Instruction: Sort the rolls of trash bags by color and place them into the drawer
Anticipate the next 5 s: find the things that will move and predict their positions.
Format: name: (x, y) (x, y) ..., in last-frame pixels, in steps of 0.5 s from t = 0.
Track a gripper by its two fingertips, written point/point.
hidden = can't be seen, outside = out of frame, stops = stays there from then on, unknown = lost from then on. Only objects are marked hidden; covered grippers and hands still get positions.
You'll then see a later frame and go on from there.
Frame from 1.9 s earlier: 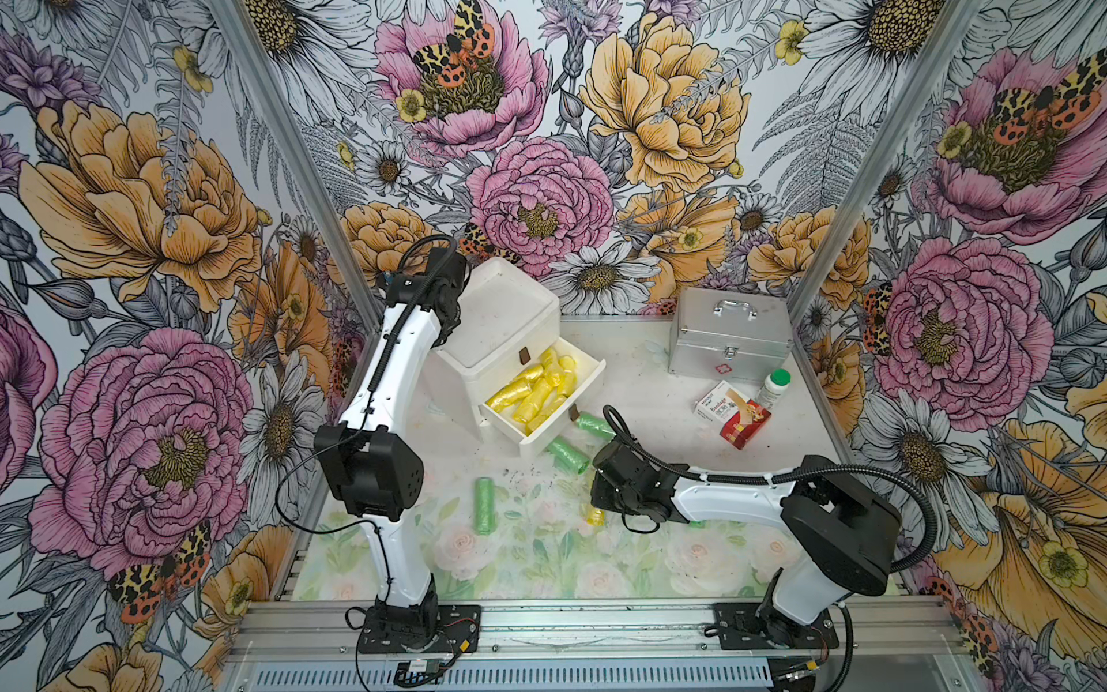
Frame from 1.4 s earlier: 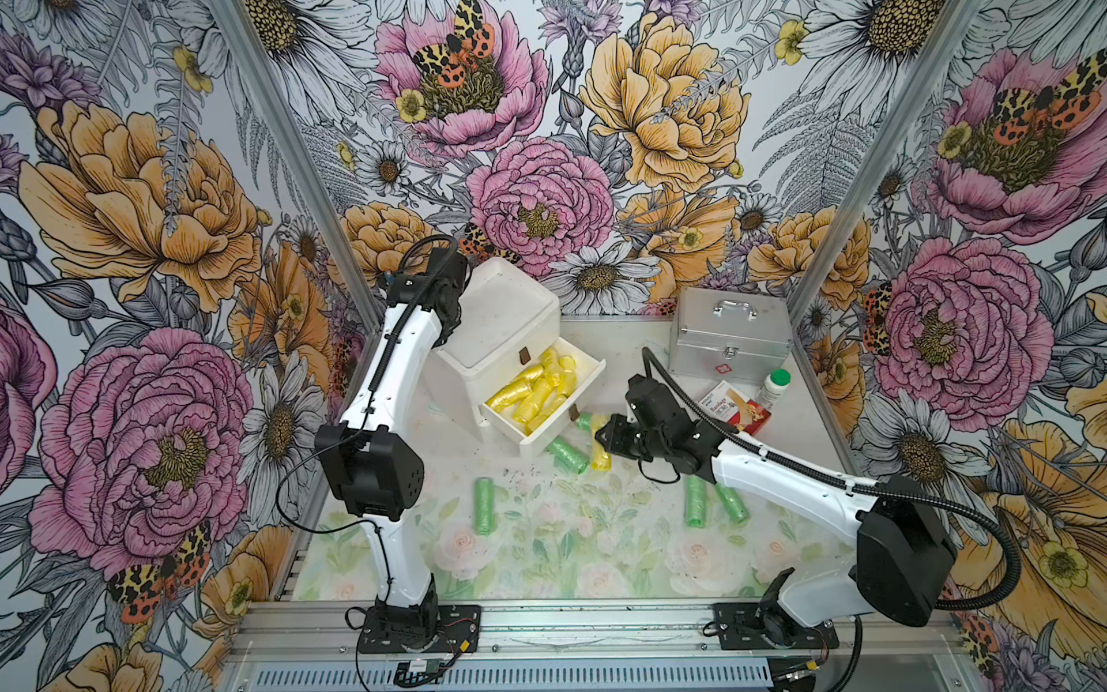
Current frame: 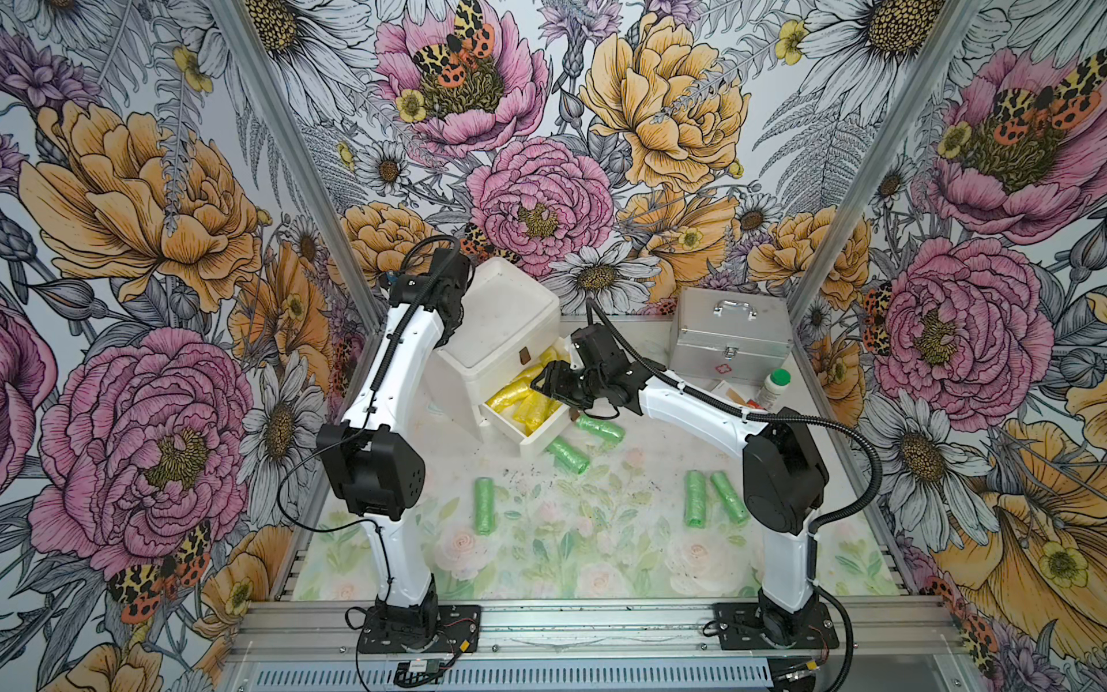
right gripper: (531, 384)/(553, 372) (548, 387)/(567, 377) (533, 407)/(545, 401) (533, 410)/(545, 405) (537, 408)/(548, 403) (577, 391)/(588, 386) (598, 406)/(608, 401) (582, 398)/(592, 393) (568, 384)/(577, 379) (583, 394)/(592, 389) (593, 407)/(603, 401)

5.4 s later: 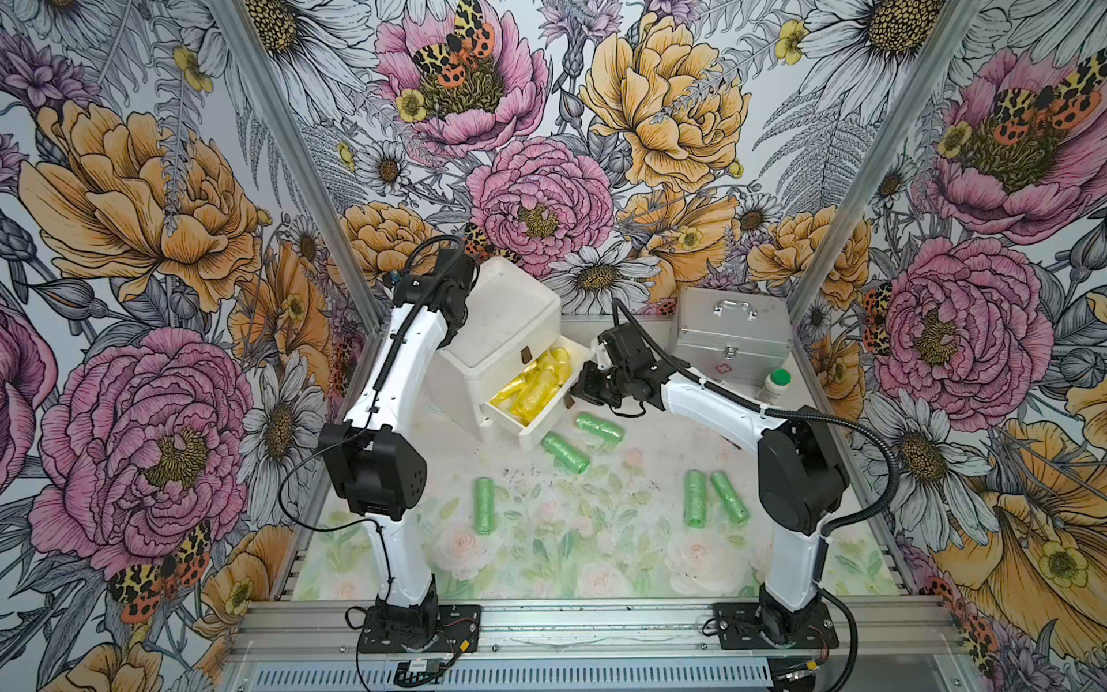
green trash bag roll: (567, 455) (567, 455) (567, 455) (567, 455) (567, 455) (567, 455) (567, 455) (569, 456) (576, 461) (584, 465) (586, 467)
green trash bag roll: (598, 427) (598, 427) (598, 427) (598, 427) (598, 427) (598, 427) (598, 427) (601, 429) (612, 436) (623, 442) (628, 445)
white drawer of yellow rolls: (536, 388) (530, 380) (524, 372) stops
white drawer with brown tab: hidden hidden hidden (524, 391) (524, 391) (524, 391) (526, 392) (535, 398) (543, 405) (552, 412) (555, 415)
right gripper: (571, 393)/(579, 386) (561, 397)/(571, 390) (551, 401)/(562, 395) (546, 400)/(555, 394) (543, 404)/(539, 393) (541, 405)/(535, 394) (540, 403)/(539, 396) (550, 409)/(550, 403) (564, 420)/(564, 414) (577, 430)/(577, 425) (591, 438)/(588, 427)

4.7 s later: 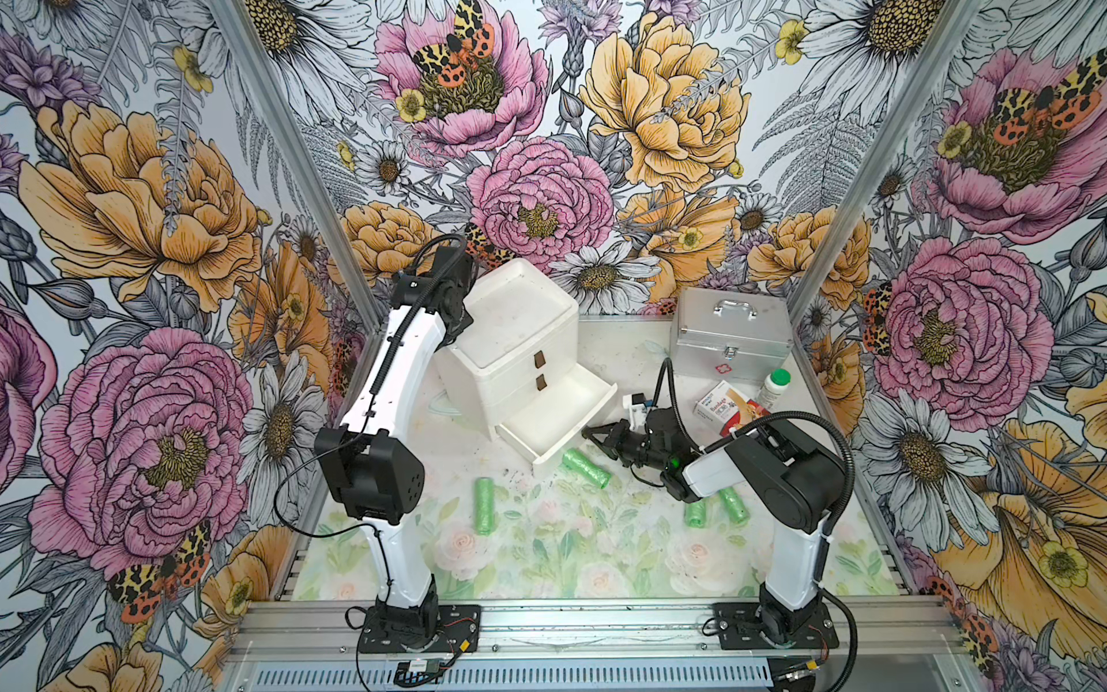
green trash bag roll: (586, 467) (586, 467) (586, 467) (586, 469) (587, 468) (579, 440) (558, 411) (548, 413) hidden (545, 429) (545, 429)
right gripper: (583, 434)/(583, 429) (594, 447)/(587, 433) (593, 474)/(585, 454) (591, 490)/(586, 466) (595, 491)/(588, 467) (584, 454)/(584, 440) (552, 414)/(567, 408) (534, 420)/(550, 414) (515, 431)/(532, 425) (489, 476)/(506, 474) (472, 503)/(493, 503)

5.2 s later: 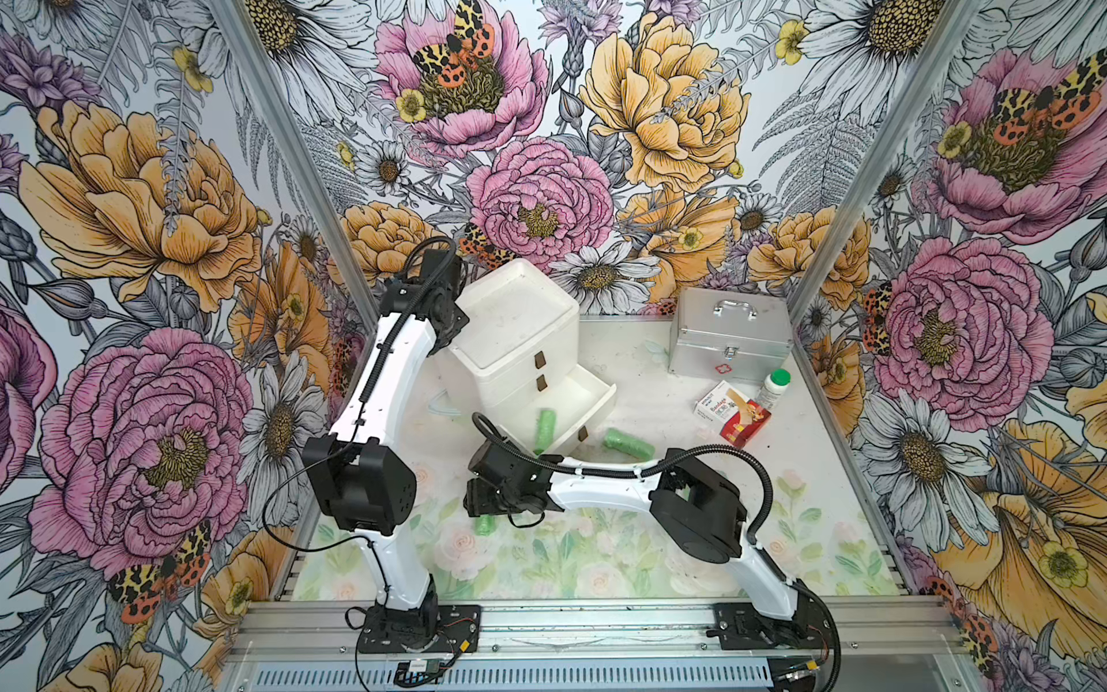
green trash bag roll: hidden hidden hidden (539, 406) (550, 407) (560, 416) (574, 415) stops
right gripper: (467, 509)/(490, 509) (490, 471)/(510, 470) (512, 433)/(530, 432) (535, 406)/(549, 404) (541, 401)/(557, 398) (537, 396)/(559, 388) (574, 400)/(591, 389) (623, 437)/(625, 419) (625, 444)/(630, 426) (626, 452)/(635, 434) (626, 453)/(635, 439)

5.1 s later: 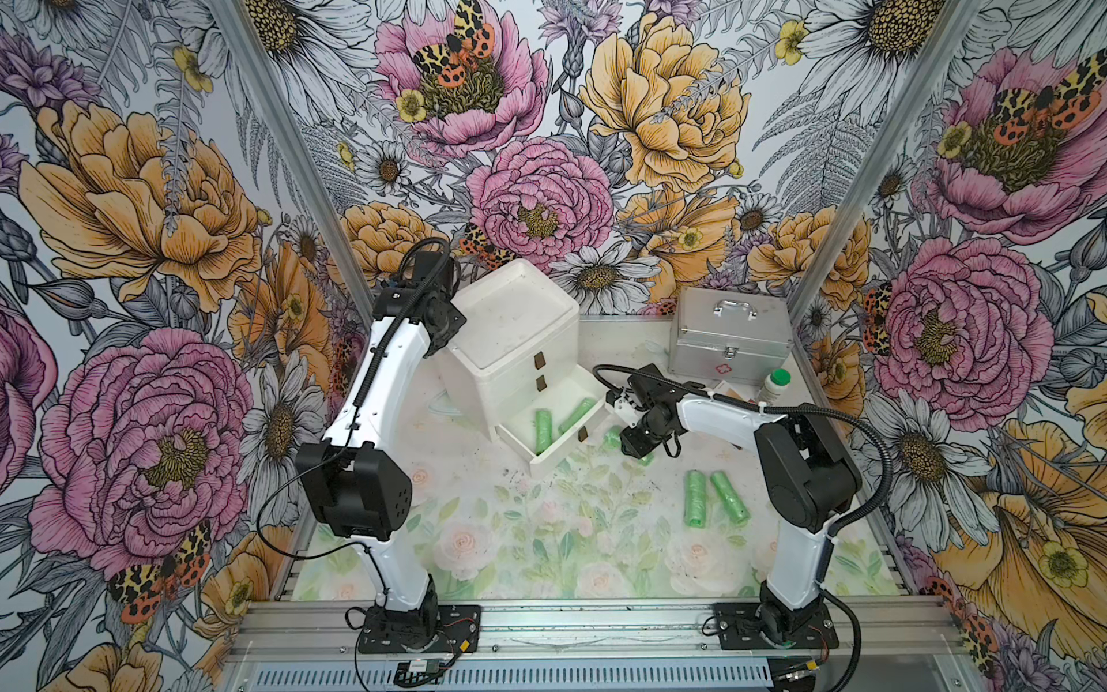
green trash bag roll: (628, 446) (616, 419) (594, 391) (573, 402) (561, 407) stops
green trash bag roll: (695, 498) (695, 498) (695, 498) (695, 498) (695, 498) (695, 498) (695, 498) (695, 498) (680, 477) (659, 449) (638, 421)
right gripper: (626, 453)/(635, 439) (612, 426)/(622, 412) (587, 391)/(602, 380) (569, 392)/(588, 383) (588, 415)/(609, 407) (640, 456)/(661, 449) (665, 478)/(686, 473) (678, 493)/(700, 492) (667, 476)/(689, 476) (647, 448)/(668, 448) (627, 421)/(647, 421)

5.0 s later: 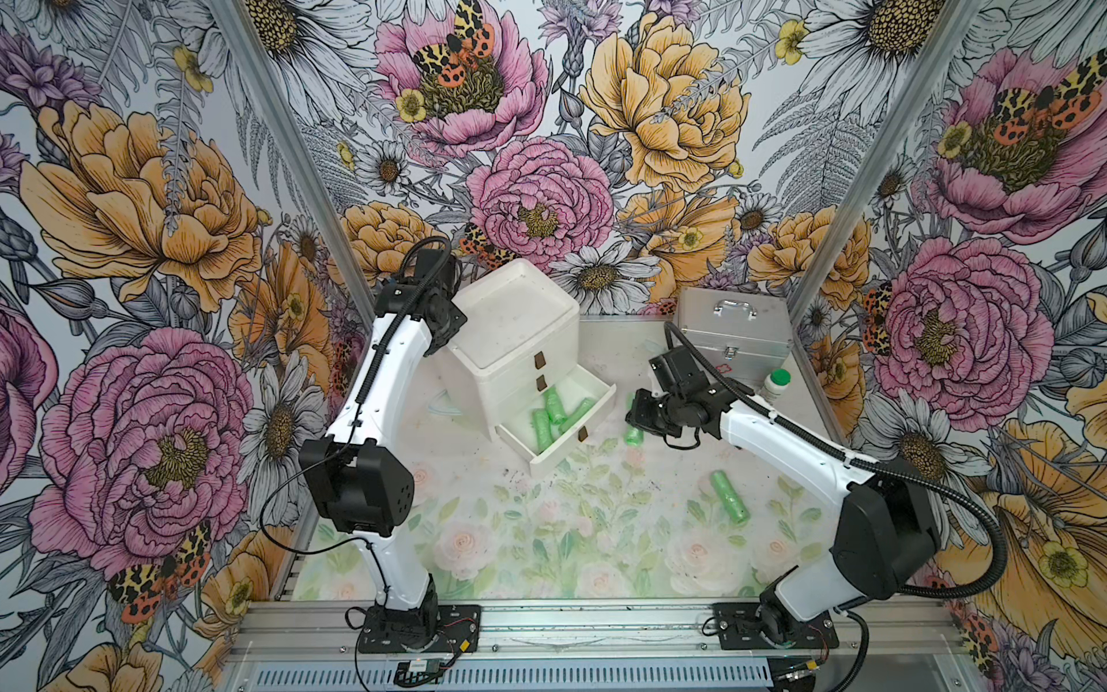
green trash bag roll: (637, 419) (574, 382) (566, 405) stops
green trash bag roll: (730, 497) (730, 497) (730, 497) (730, 497) (730, 497) (730, 497) (730, 497) (726, 497) (719, 493) (687, 470) (604, 407)
right gripper: (626, 419)/(645, 419) (569, 388)/(586, 381) (559, 393)/(579, 384) (629, 410)/(650, 403) (680, 464)/(701, 457) (702, 484)/(725, 477) (709, 488)/(735, 484) (706, 495)/(732, 493) (705, 493)/(726, 493) (676, 471)/(695, 471) (592, 410)/(611, 408)

